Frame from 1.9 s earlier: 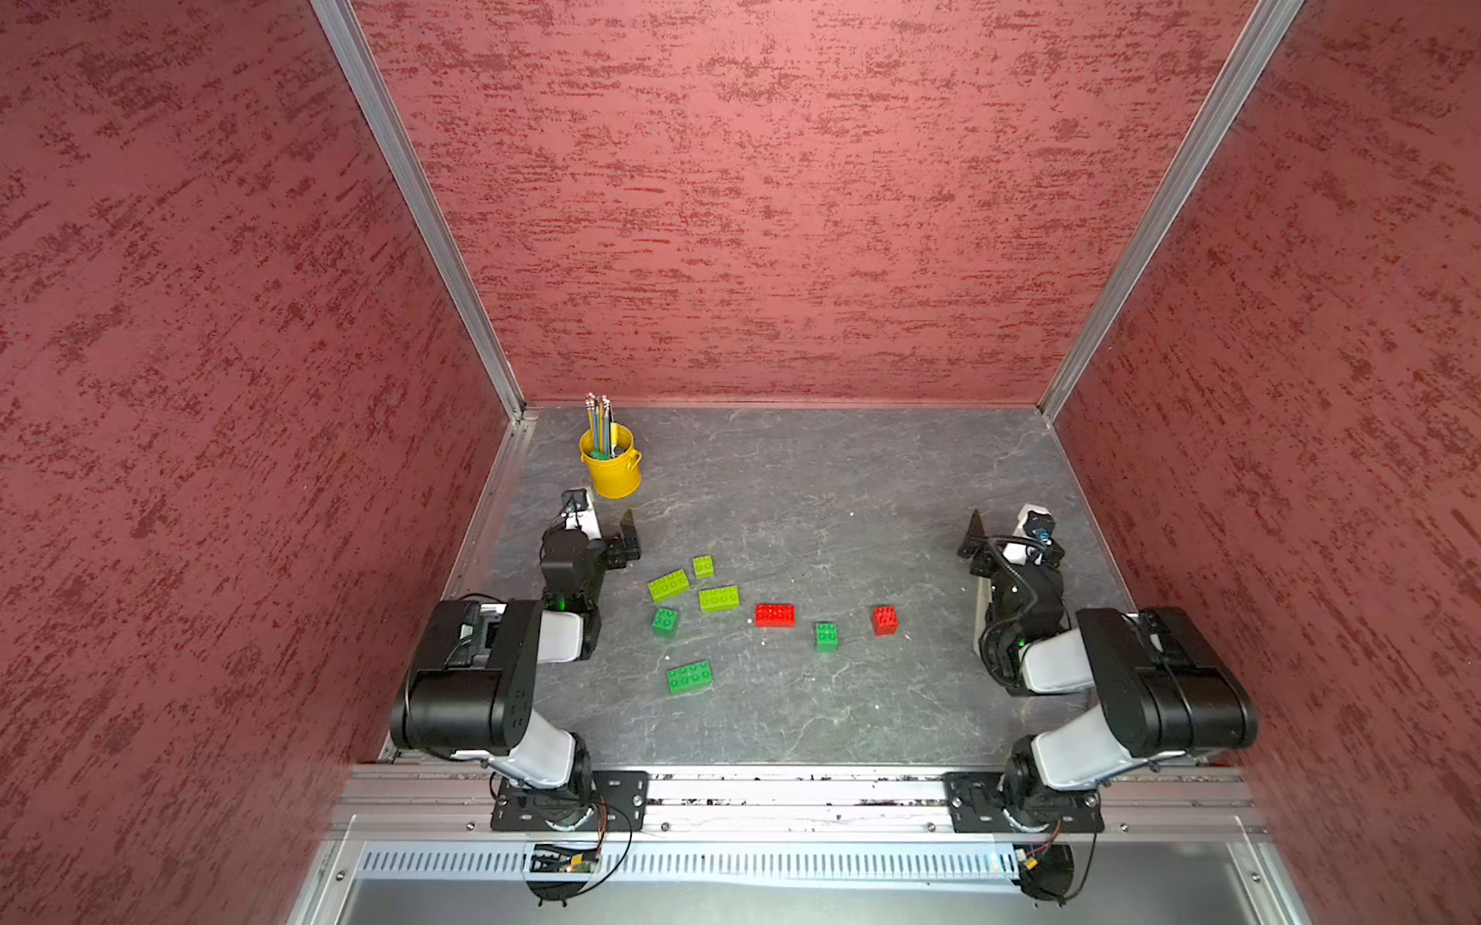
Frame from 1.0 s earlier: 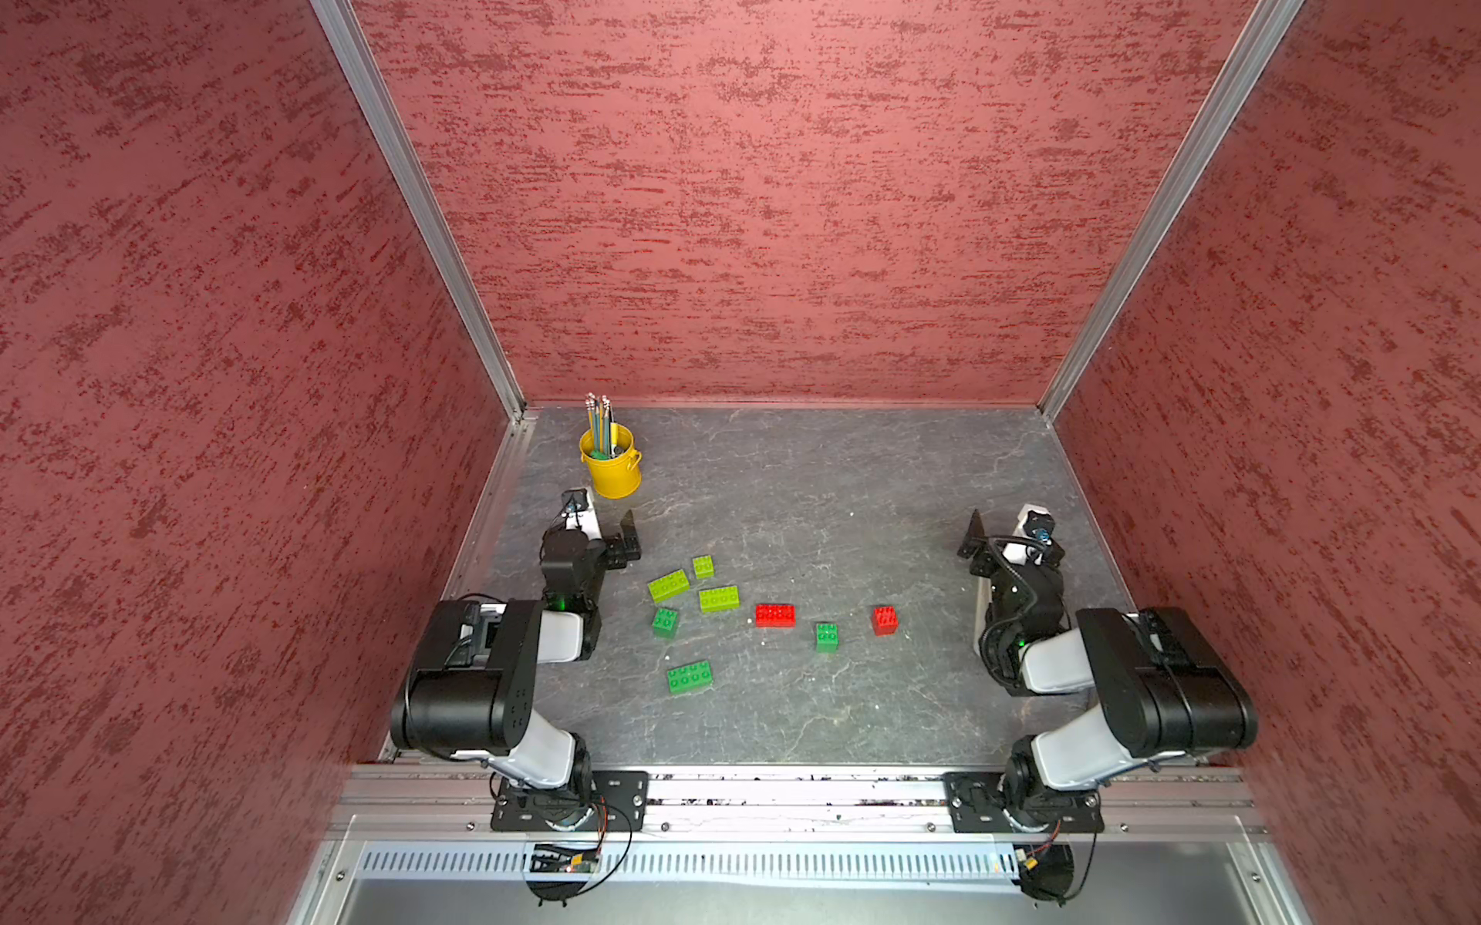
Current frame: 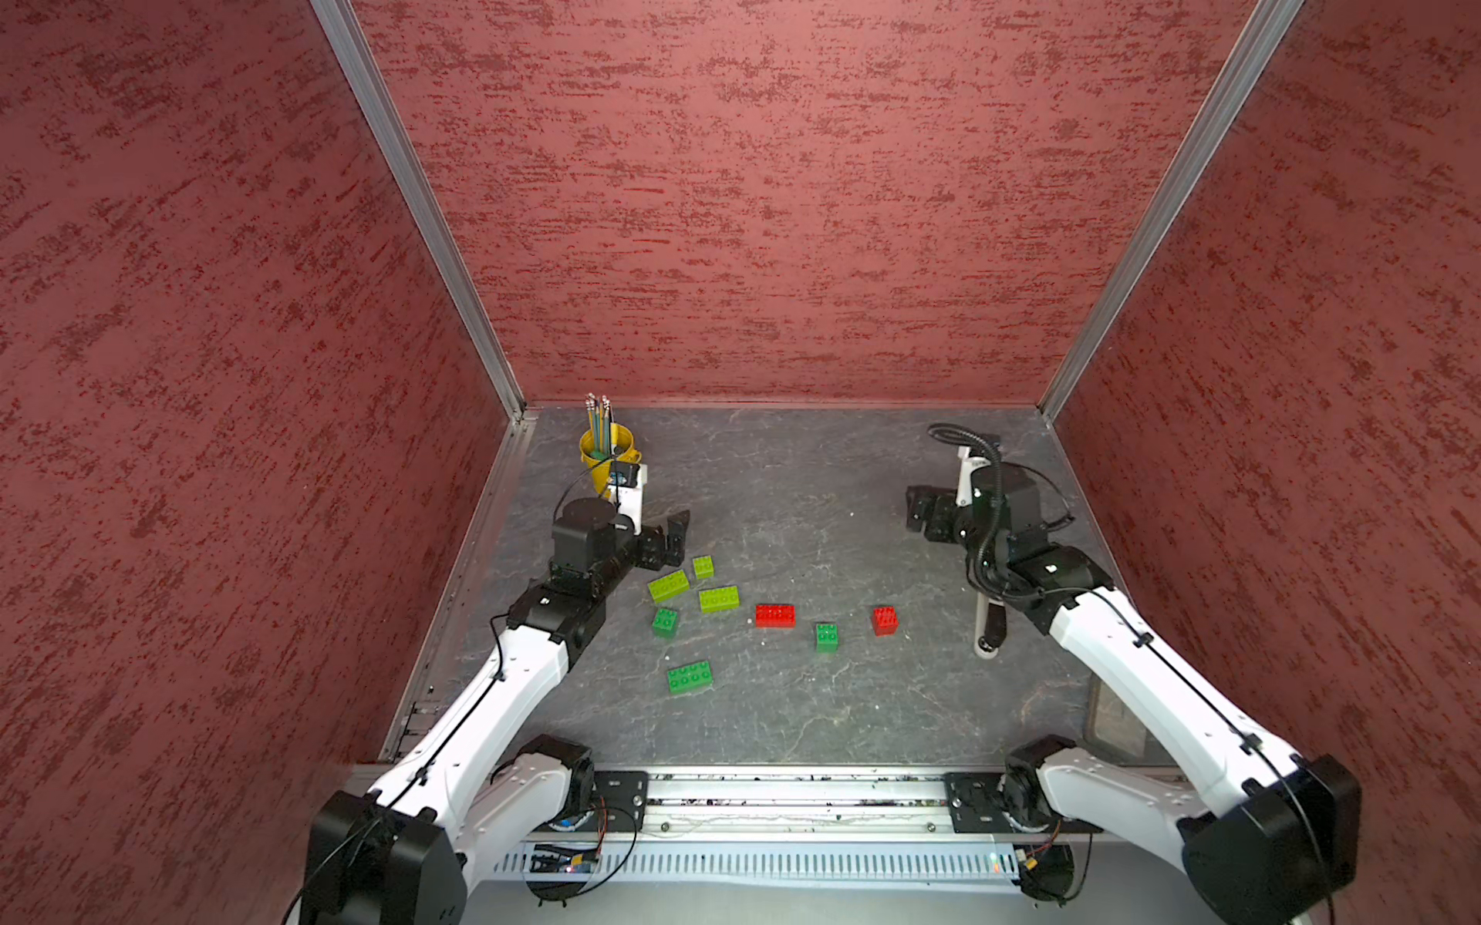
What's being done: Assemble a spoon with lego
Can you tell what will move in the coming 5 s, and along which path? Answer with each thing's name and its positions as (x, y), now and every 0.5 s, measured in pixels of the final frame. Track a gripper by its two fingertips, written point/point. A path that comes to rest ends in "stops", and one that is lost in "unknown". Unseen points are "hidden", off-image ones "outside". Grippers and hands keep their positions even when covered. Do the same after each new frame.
small red square brick: (884, 620) (884, 620) hidden hidden hidden hidden hidden hidden hidden (840, 569) (840, 569)
robot's left gripper: (630, 504)/(687, 514) (663, 538)/(716, 554) (670, 551)/(722, 567) (669, 552)/(722, 568) (669, 553)/(722, 569) (668, 553)/(721, 569) (675, 553)/(727, 572) (678, 561)/(731, 582) (680, 567)/(733, 589) (694, 564)/(743, 595) (700, 561)/(747, 594)
robot's right gripper: (909, 493)/(964, 499) (866, 595)/(907, 597) (871, 624)/(896, 623) (838, 577)/(855, 577) (833, 571)/(850, 571) (825, 572)/(854, 572) (812, 593)/(844, 593) (809, 628)/(840, 628) (818, 637)/(835, 636) (842, 560)/(860, 563) (841, 551)/(858, 553)

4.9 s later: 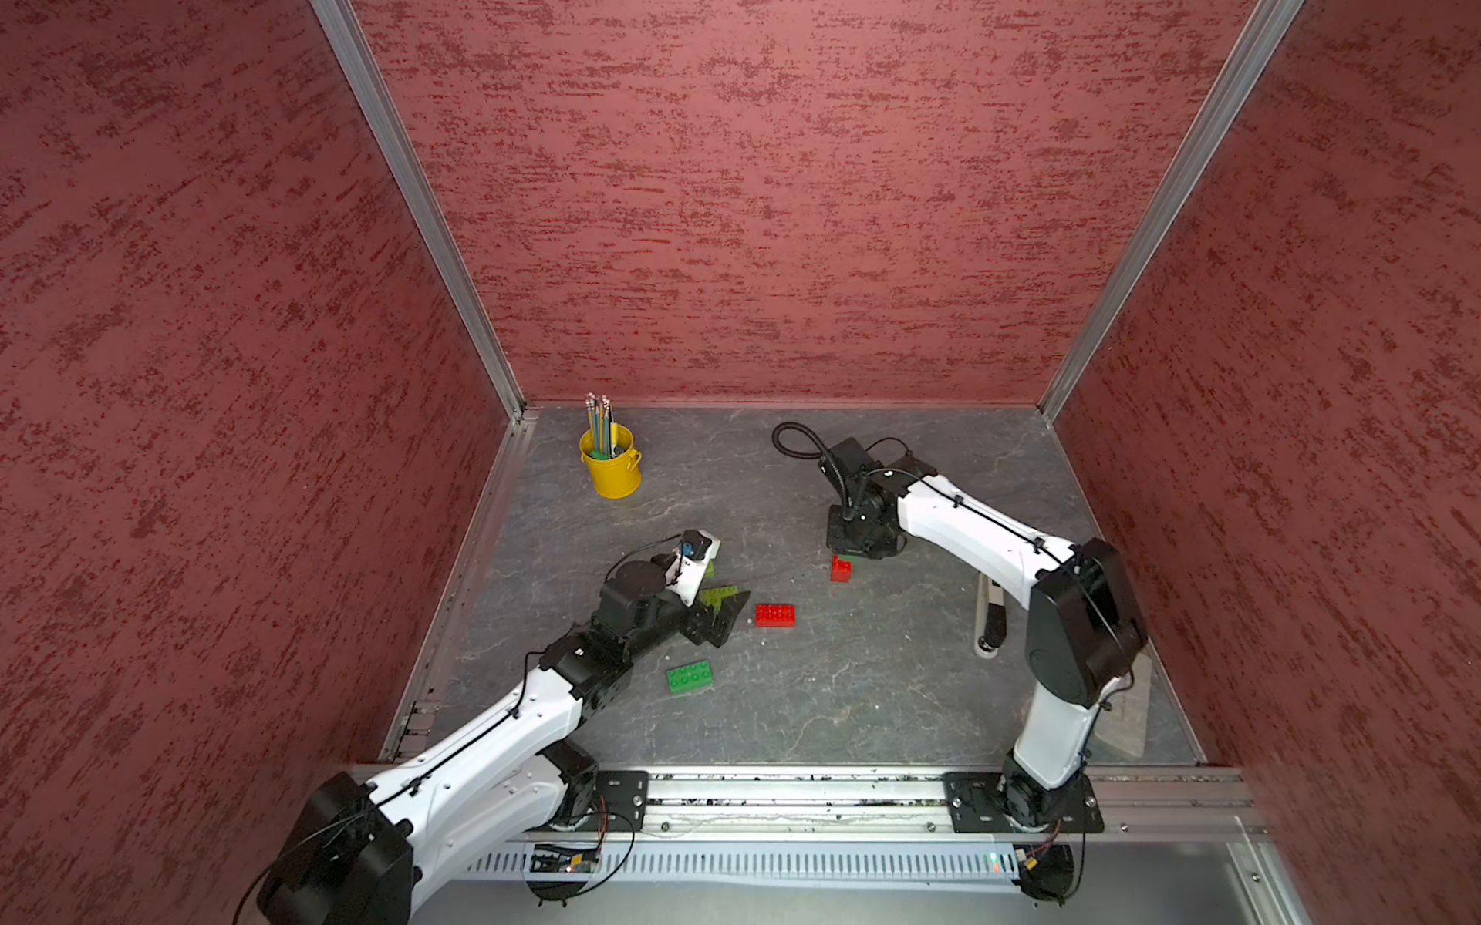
long red brick: (775, 615) (775, 615) (775, 615) (775, 615) (775, 615) (775, 615) (775, 615) (775, 615) (775, 615) (775, 610) (796, 575)
robot's left gripper: (700, 561)/(747, 594) (701, 560)/(748, 593) (701, 560)/(748, 593) (701, 560)/(748, 593) (700, 560)/(747, 592) (694, 561)/(742, 593) (667, 561)/(721, 586) (631, 576)/(686, 581) (633, 579)/(687, 583) (635, 582)/(688, 586) (647, 582)/(698, 590)
robot's right gripper: (842, 546)/(860, 549) (840, 554)/(858, 555) (837, 557)/(854, 558) (835, 557)/(853, 558) (829, 567)/(858, 568) (831, 546)/(872, 543) (804, 582)/(823, 547) (780, 622)/(780, 587) (773, 626)/(773, 601) (772, 623)/(772, 605) (781, 573)/(783, 554)

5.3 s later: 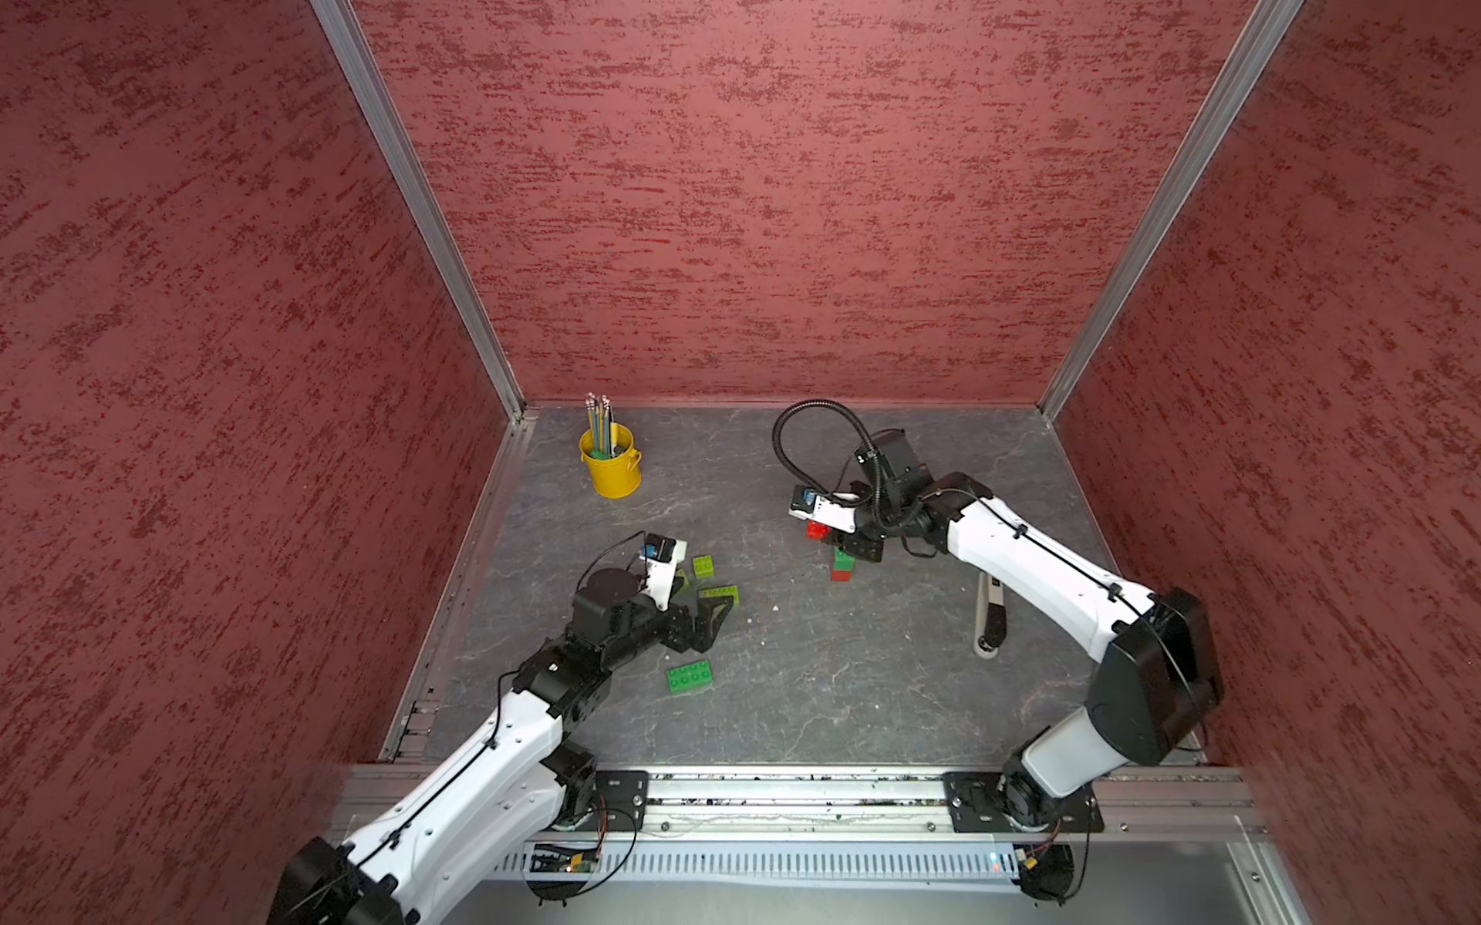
robot's left gripper: (686, 581)/(732, 601) (738, 566)/(775, 601) stops

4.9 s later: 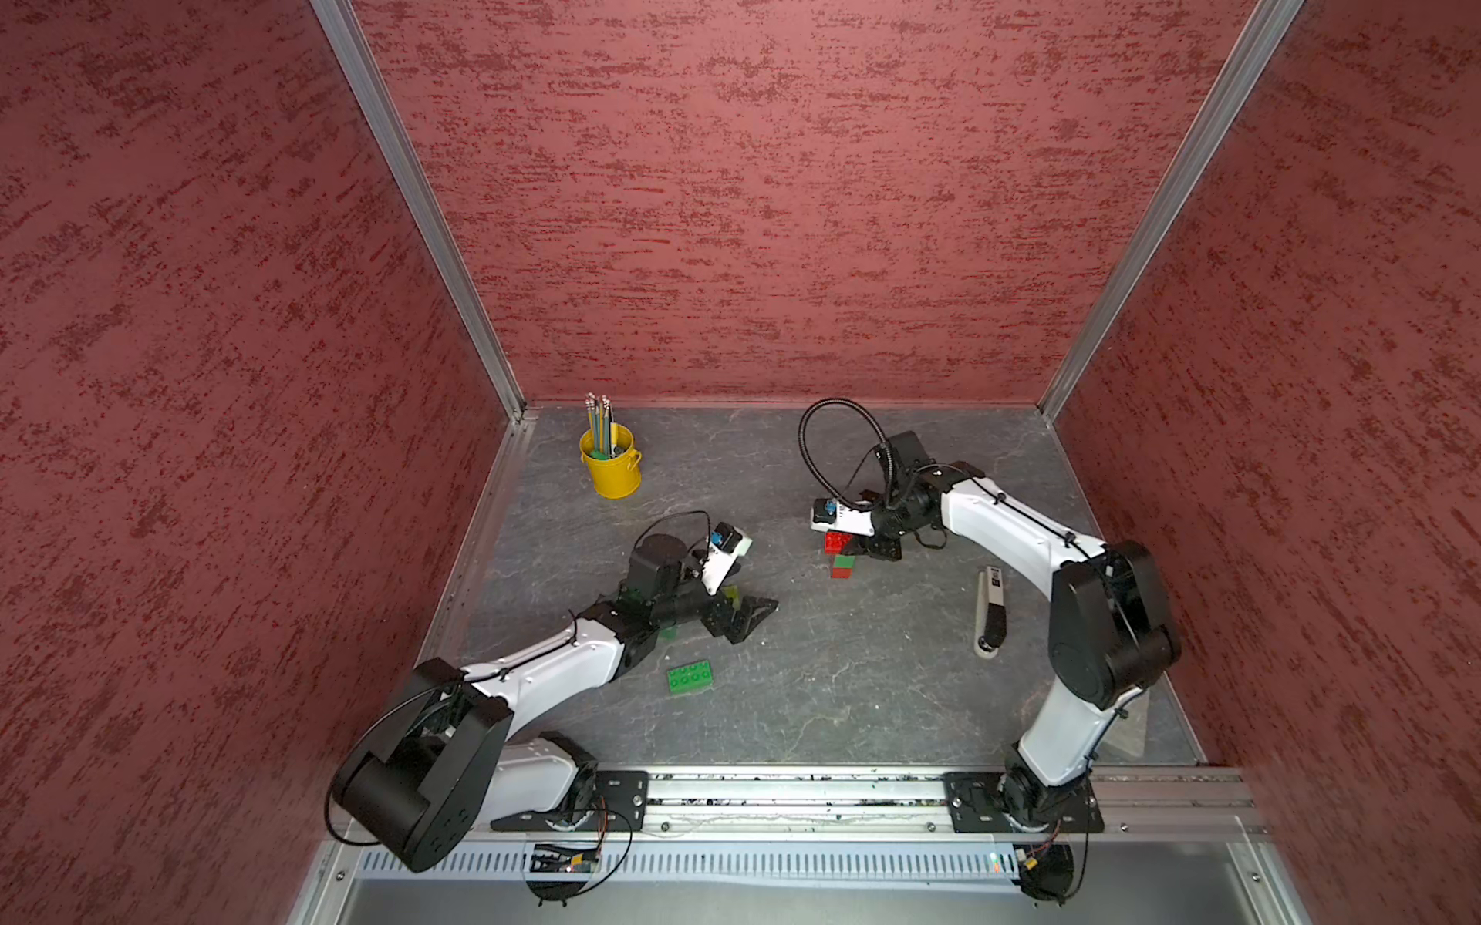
robot's left gripper: (740, 568)/(775, 604) (740, 570)/(775, 605) (739, 569)/(774, 605) (735, 571)/(771, 608) (733, 572)/(769, 609) (732, 571)/(768, 608) (727, 571)/(765, 607) (670, 548)/(722, 559) (594, 583)/(646, 560) (586, 597)/(632, 564) (588, 598)/(632, 564)
robot's right gripper: (846, 554)/(845, 536) (852, 553)/(851, 536) (850, 555)/(849, 537) (840, 555)/(839, 538) (830, 556)/(829, 539) (829, 573)/(826, 535) (827, 571)/(828, 521) (806, 551)/(821, 494) (746, 641)/(760, 585) (719, 695)/(722, 648) (691, 692)/(690, 652)

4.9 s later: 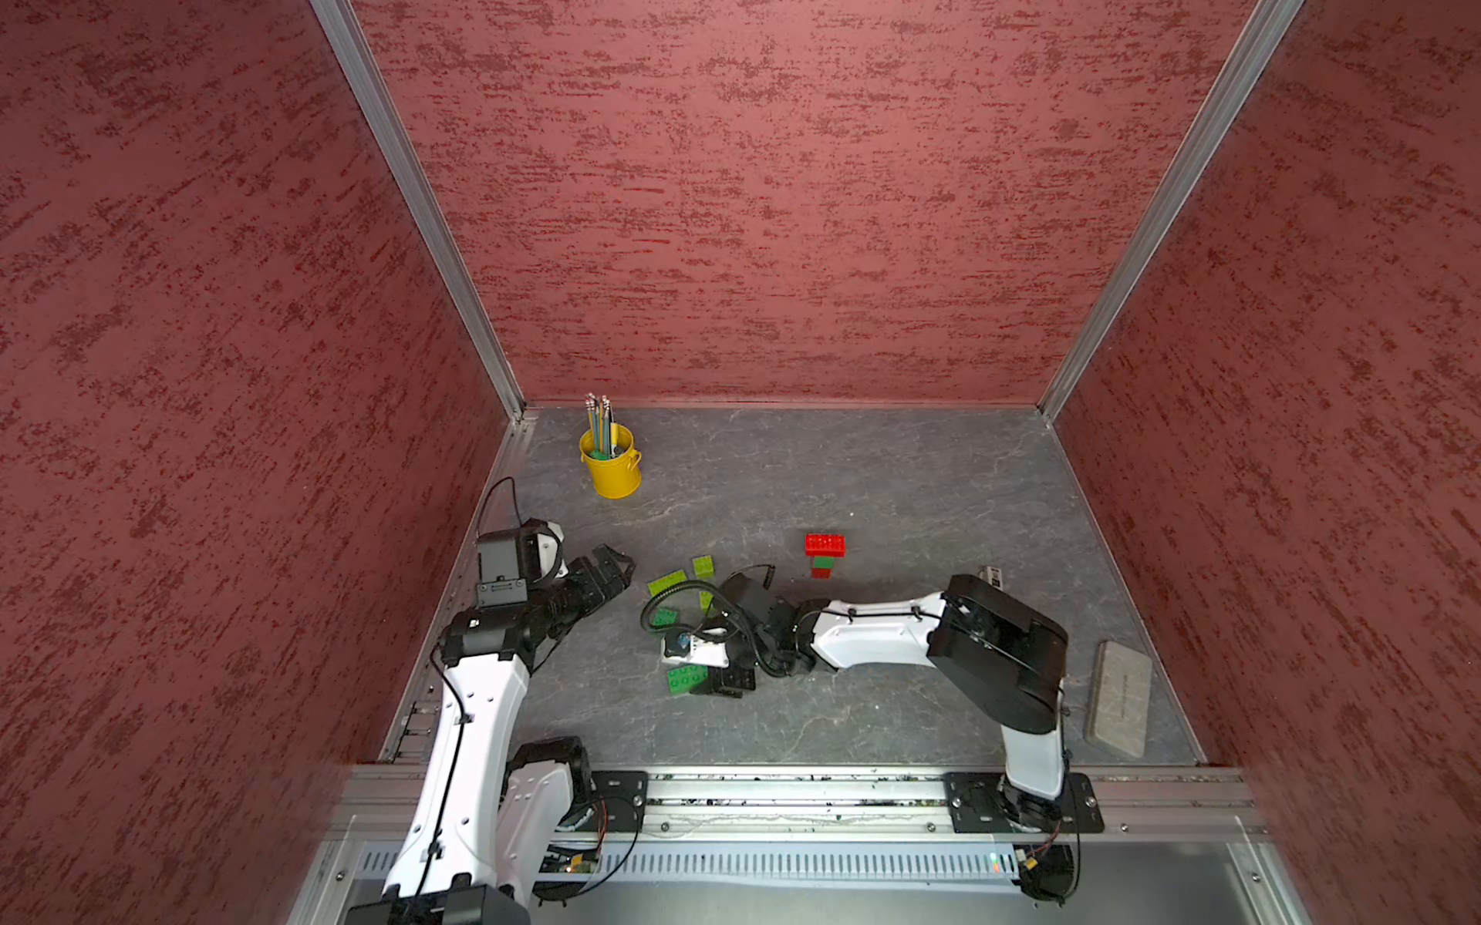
long green brick: (690, 678) (690, 678) (701, 673) (820, 549) (837, 538) stops
robot's left gripper: (588, 598)/(632, 564) (589, 598)/(633, 564) (593, 594)/(637, 563) (684, 570)/(729, 575) (719, 548)/(762, 557) stops
robot's right gripper: (693, 692)/(692, 650) (688, 689)/(686, 665) (700, 679)/(698, 659) (826, 538)/(830, 519) (835, 552)/(836, 535) stops

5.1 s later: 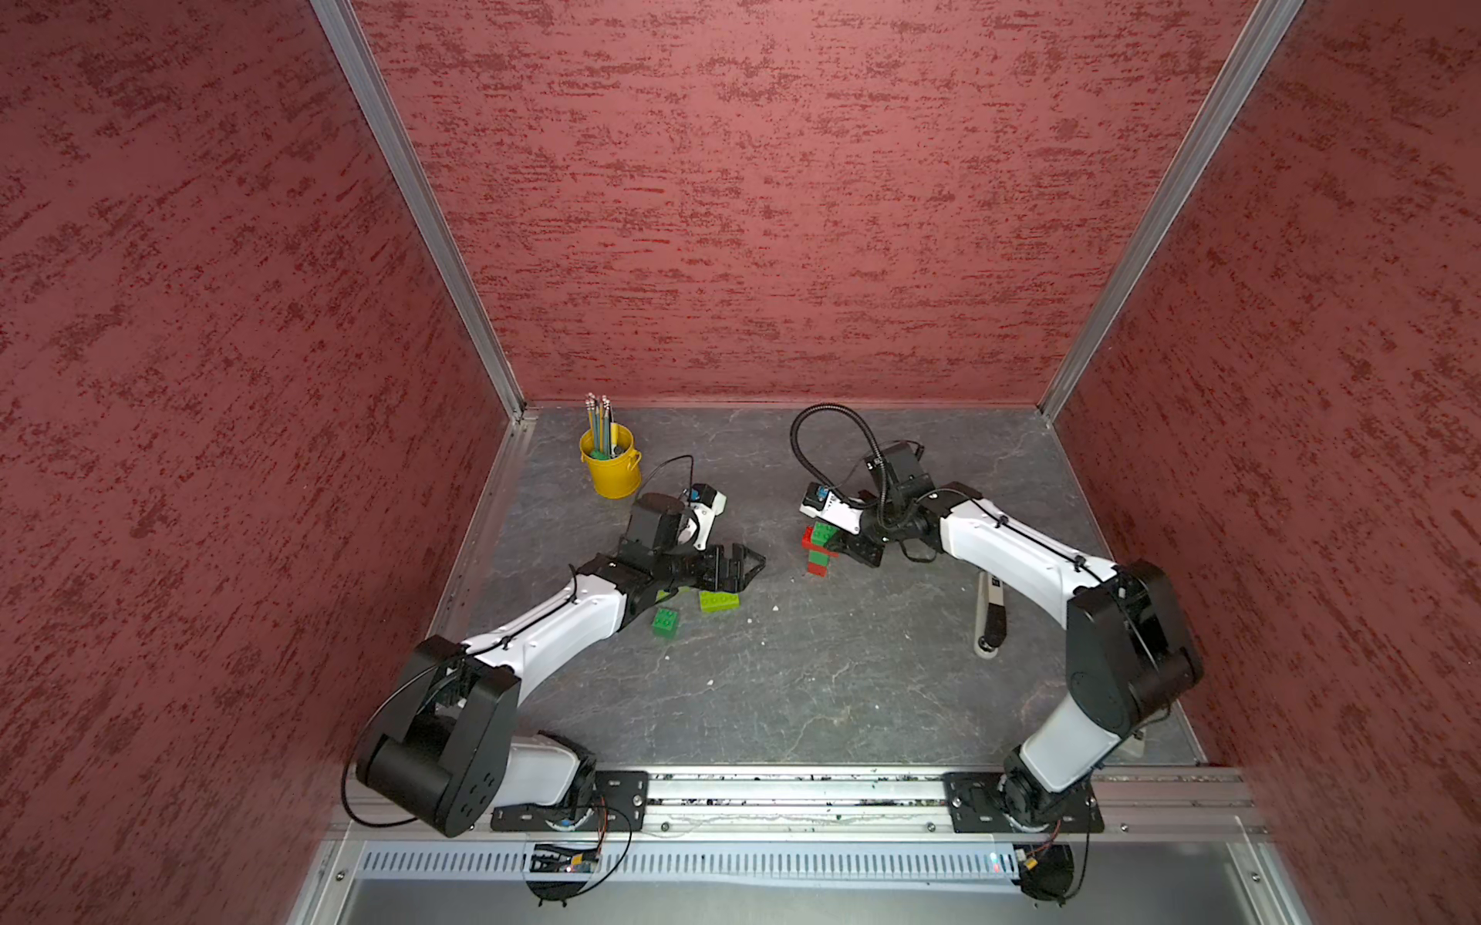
robot's left gripper: (721, 555)/(763, 562) (719, 554)/(762, 561) (719, 553)/(762, 561) (717, 553)/(760, 561) (714, 556)/(758, 563) (712, 556)/(755, 562) (708, 561)/(752, 567) (706, 561)/(749, 567) (704, 561)/(748, 566) (702, 559)/(746, 564) (635, 560)/(679, 544)
robot's right gripper: (829, 547)/(833, 531) (824, 546)/(830, 531) (824, 544)/(830, 529) (825, 555)/(835, 528) (819, 540)/(833, 509) (815, 542)/(825, 520) (814, 542)/(818, 527) (815, 543)/(818, 527) (814, 549)/(820, 522) (814, 551)/(824, 513) (765, 565)/(769, 519)

